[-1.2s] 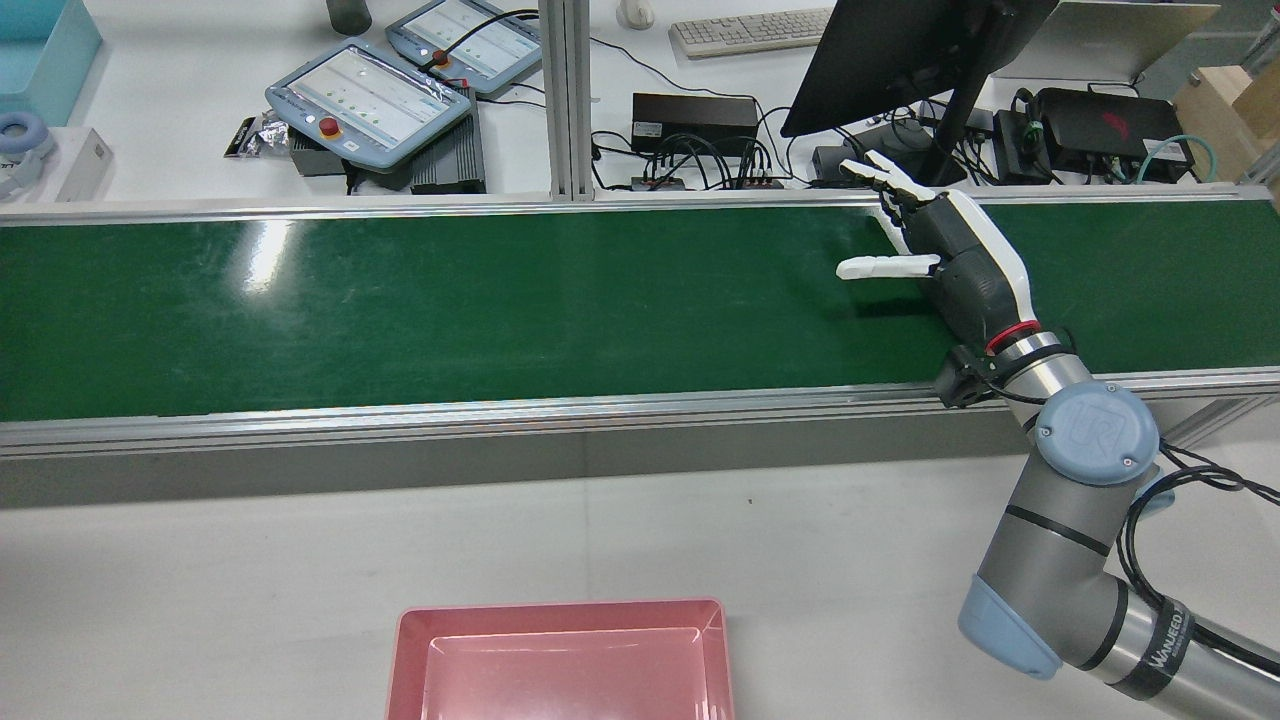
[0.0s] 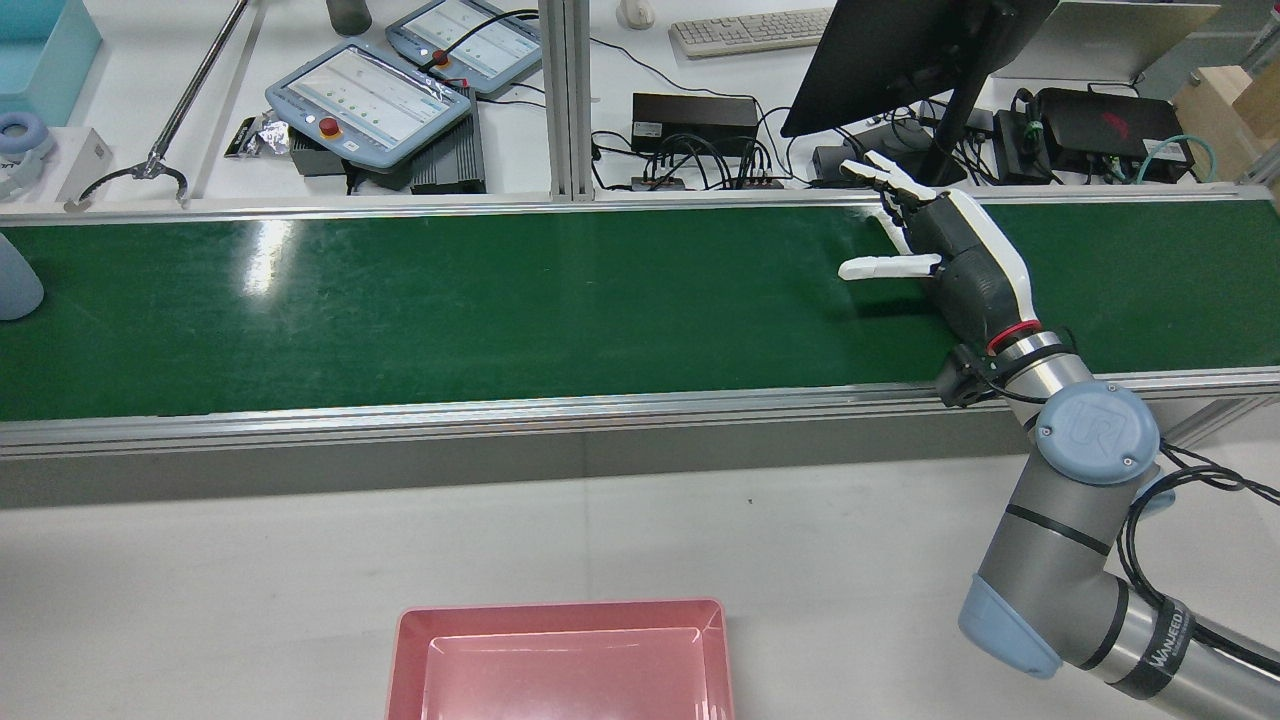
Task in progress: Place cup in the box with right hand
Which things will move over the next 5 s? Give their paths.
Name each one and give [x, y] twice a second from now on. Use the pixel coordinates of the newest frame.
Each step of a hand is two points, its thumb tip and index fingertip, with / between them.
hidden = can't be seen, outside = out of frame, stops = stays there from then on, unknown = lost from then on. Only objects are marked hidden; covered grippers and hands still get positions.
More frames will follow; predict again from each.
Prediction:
light blue plastic cup: [2, 268] [87, 261] [190, 254] [324, 250] [447, 247] [615, 242] [741, 239] [844, 236] [904, 231] [930, 226] [825, 365]
white and black robot hand: [840, 270]/[844, 164] [851, 261]/[854, 158] [858, 257]/[860, 154] [858, 259]/[861, 155] [858, 260]/[862, 156] [860, 258]/[862, 156] [855, 260]/[859, 156] [851, 259]/[854, 170] [863, 248]/[862, 183] [890, 229]/[883, 186] [795, 379]/[771, 287]

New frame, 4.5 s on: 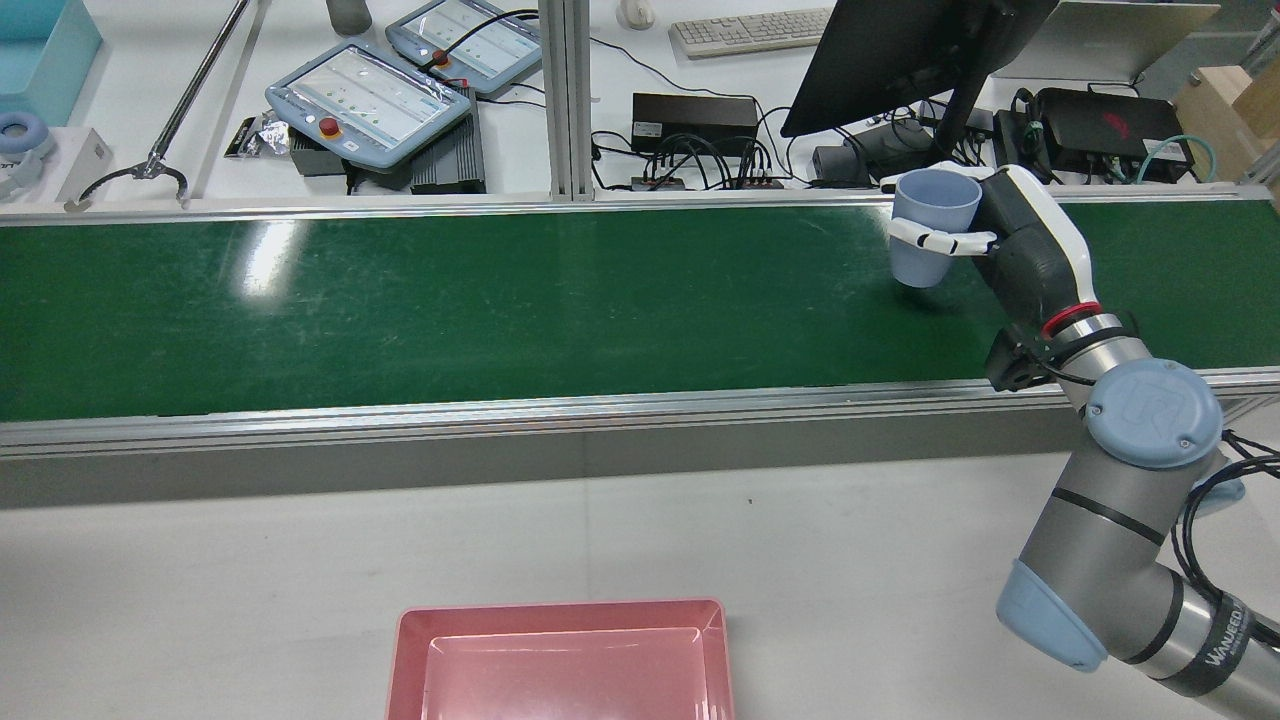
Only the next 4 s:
light blue plastic cup: [932, 226] [817, 376] [703, 525] [589, 675] [533, 693] [495, 686] [488, 673] stops
white and black robot hand: [892, 228]/[884, 186] [788, 390]/[762, 295] [684, 552]/[640, 403] [580, 714]/[519, 512] [600, 709]/[545, 483] [682, 618]/[626, 396] [834, 464]/[775, 280] [1003, 306]/[946, 167] [1156, 164]/[1100, 64]

